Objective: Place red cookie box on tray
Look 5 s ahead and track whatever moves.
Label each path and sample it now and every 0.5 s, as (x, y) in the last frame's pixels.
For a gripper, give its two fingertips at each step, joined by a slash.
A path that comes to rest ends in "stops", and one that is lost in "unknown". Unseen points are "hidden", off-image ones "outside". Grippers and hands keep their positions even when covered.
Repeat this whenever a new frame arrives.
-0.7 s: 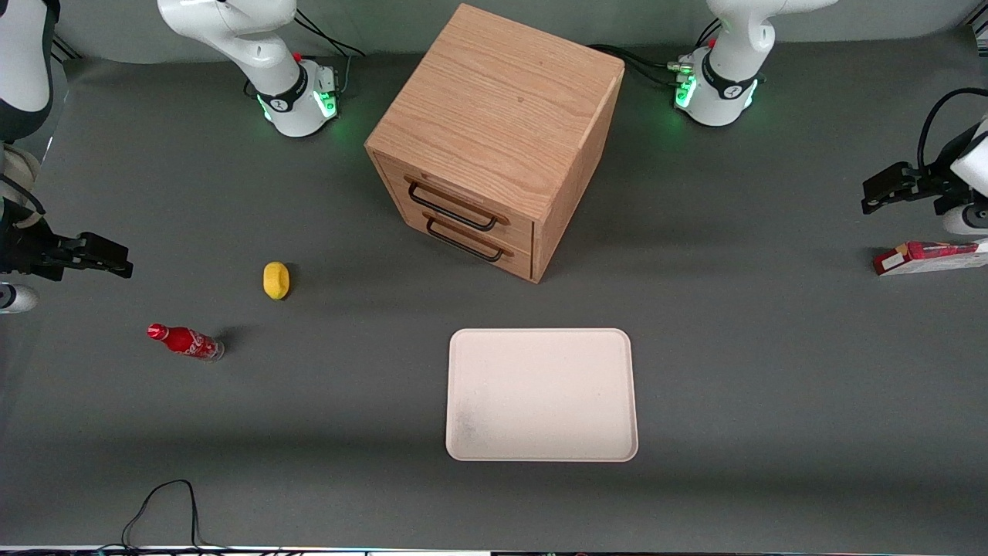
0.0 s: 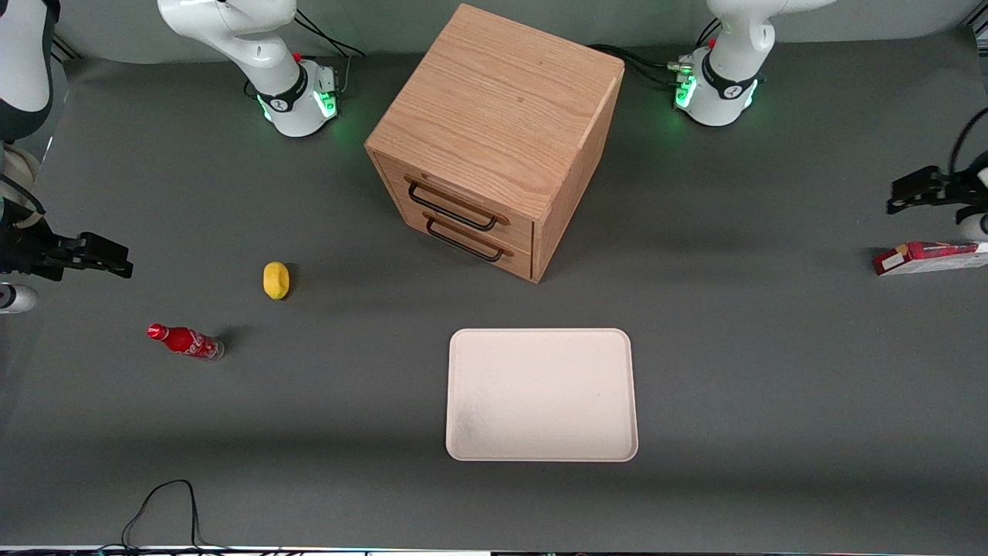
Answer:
red cookie box: (932, 258) (932, 258) (932, 258) (932, 258) (932, 258) (935, 263) (940, 272) (909, 284) (800, 309) (705, 347) (620, 386)
right gripper: (894, 185)/(888, 208) outside outside outside (949, 239)/(961, 270) (949, 250)/(954, 265) (956, 262)/(960, 275) (919, 278)/(918, 289) (802, 302)/(802, 312) (695, 341)/(698, 348) (599, 382)/(603, 386)

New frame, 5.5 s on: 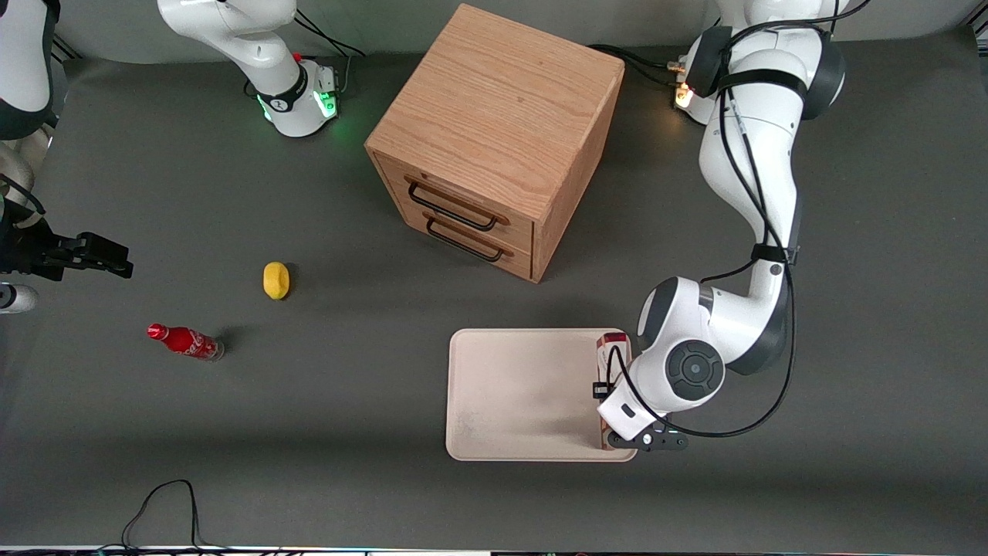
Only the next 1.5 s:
right gripper: (593, 388)/(597, 392) (585, 386)/(589, 393) (671, 363)/(675, 373) (821, 257)/(820, 275)

